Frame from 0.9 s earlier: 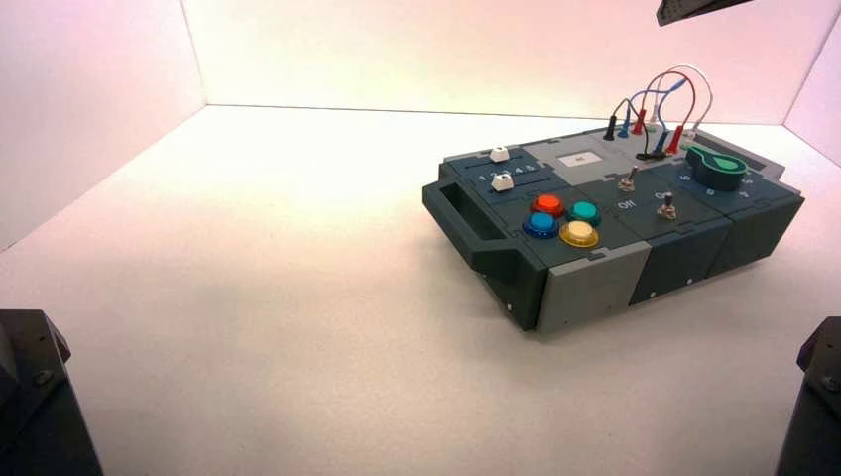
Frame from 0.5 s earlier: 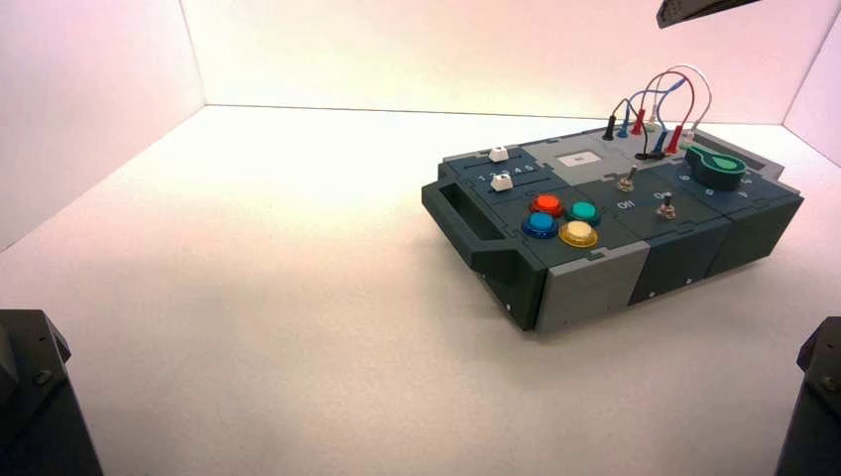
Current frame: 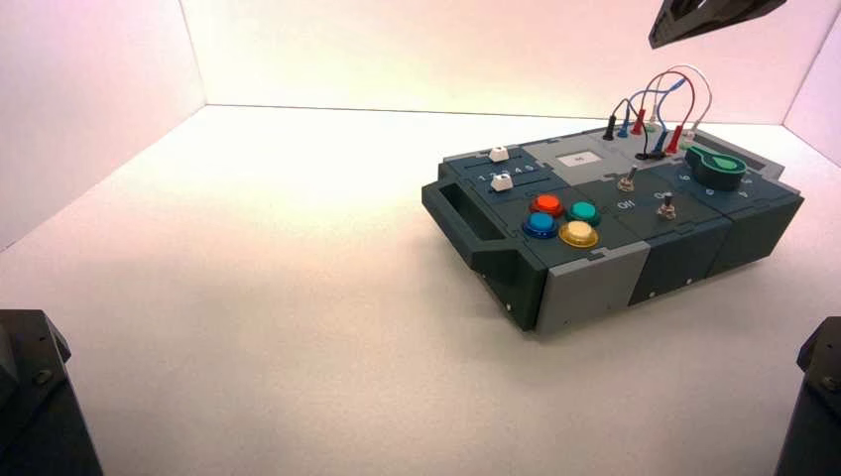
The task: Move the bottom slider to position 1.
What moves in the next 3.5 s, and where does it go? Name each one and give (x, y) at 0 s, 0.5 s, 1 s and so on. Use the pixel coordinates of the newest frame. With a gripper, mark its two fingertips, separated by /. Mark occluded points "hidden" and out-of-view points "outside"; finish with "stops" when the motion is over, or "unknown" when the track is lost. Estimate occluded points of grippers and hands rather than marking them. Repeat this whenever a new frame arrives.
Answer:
robot's right gripper: (678, 40)/(678, 40) (612, 105)/(612, 105) (542, 154)/(542, 154) (526, 173)/(527, 173) (520, 177)/(521, 177) (510, 188)/(510, 187) stops

